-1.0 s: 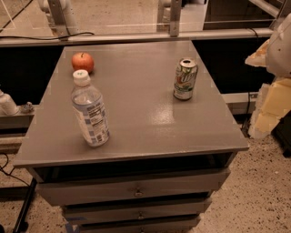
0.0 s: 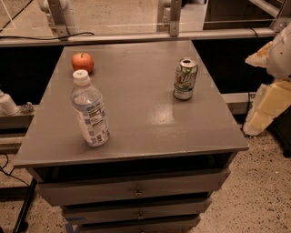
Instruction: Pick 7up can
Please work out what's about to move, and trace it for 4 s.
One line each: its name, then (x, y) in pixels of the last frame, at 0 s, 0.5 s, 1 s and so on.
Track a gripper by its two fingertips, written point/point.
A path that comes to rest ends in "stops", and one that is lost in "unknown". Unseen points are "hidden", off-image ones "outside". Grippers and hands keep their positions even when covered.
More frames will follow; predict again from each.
7up can: (186, 79) (186, 79) (186, 79) (186, 79) (186, 79) (186, 79) (185, 78) (183, 74) (179, 62)
robot gripper: (249, 132)/(247, 61) (235, 124)/(243, 63) (220, 118)/(235, 66) (203, 112)/(221, 70) (188, 109)/(206, 73) (178, 100)/(194, 71) (174, 91)/(186, 71) (172, 82)/(181, 68) (170, 71)/(178, 56)

